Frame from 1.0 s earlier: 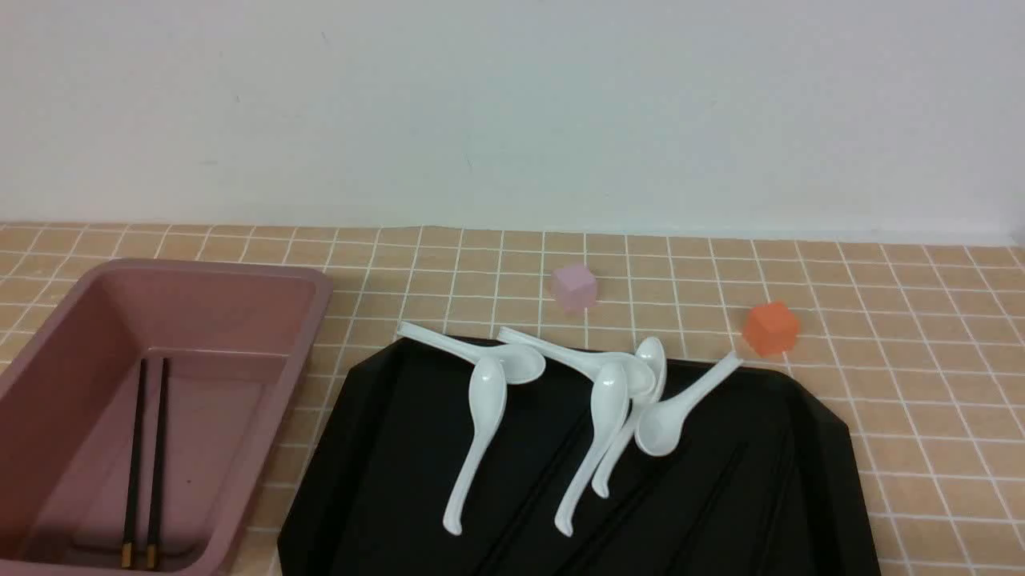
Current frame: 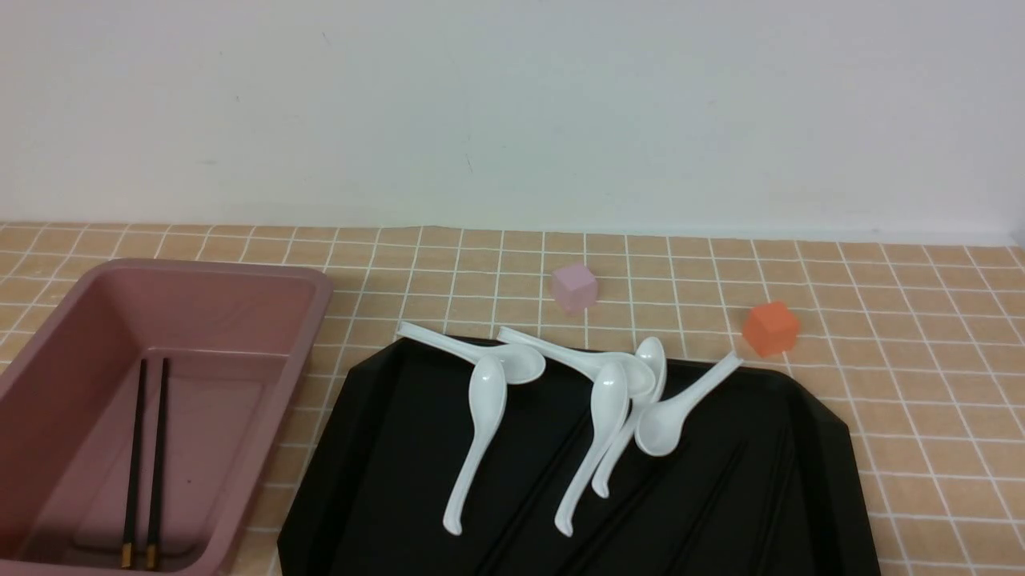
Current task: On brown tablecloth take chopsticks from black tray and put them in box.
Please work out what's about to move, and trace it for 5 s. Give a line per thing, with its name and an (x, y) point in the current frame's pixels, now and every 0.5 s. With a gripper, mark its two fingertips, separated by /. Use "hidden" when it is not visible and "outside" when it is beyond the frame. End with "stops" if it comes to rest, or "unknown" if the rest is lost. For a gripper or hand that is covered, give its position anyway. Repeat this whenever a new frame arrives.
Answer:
black chopstick with gold band: (532, 506) (532, 506) (532, 506) (532, 506) (532, 506) (532, 506) (532, 506) (532, 506) (532, 506) (519, 477) (293, 380)
black chopstick with gold band: (524, 504) (524, 504) (524, 504) (524, 504) (524, 504) (524, 504) (524, 504) (524, 504) (524, 504) (512, 475) (287, 379)
robot's left gripper: outside outside outside outside outside outside outside outside outside (458, 571)/outside (280, 464)/(298, 471)

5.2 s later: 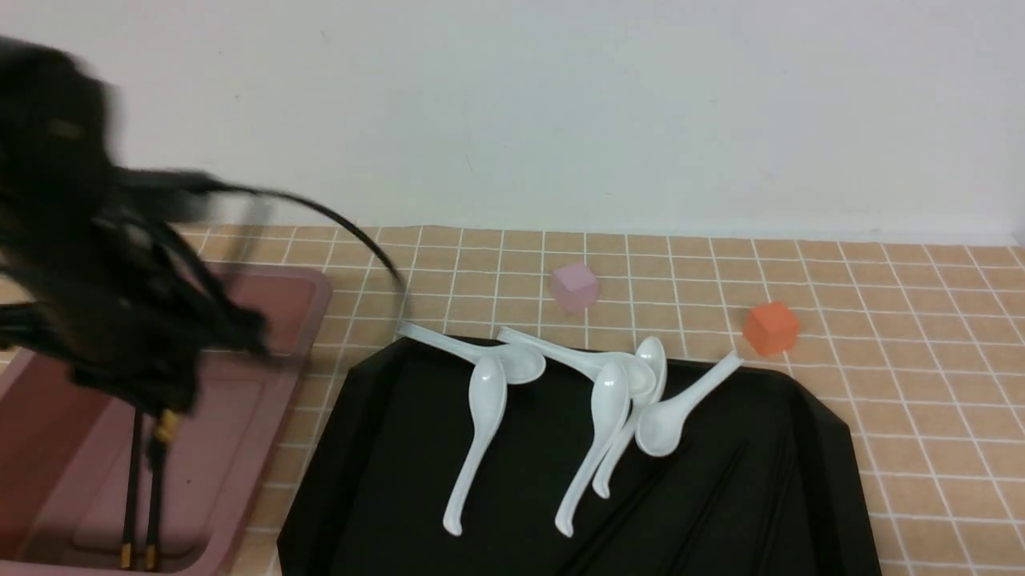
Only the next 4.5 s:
black chopstick with gold band: (203, 341) (162, 360) (180, 429) (171, 462) stops
black chopstick with gold band: (197, 341) (149, 359) (161, 432) (159, 472) stops
robot's left gripper: (174, 403)/(194, 402) (154, 421)/(172, 416) (116, 468)/(159, 457) (48, 370)/(48, 370) (18, 484)/(18, 484) outside outside outside stops

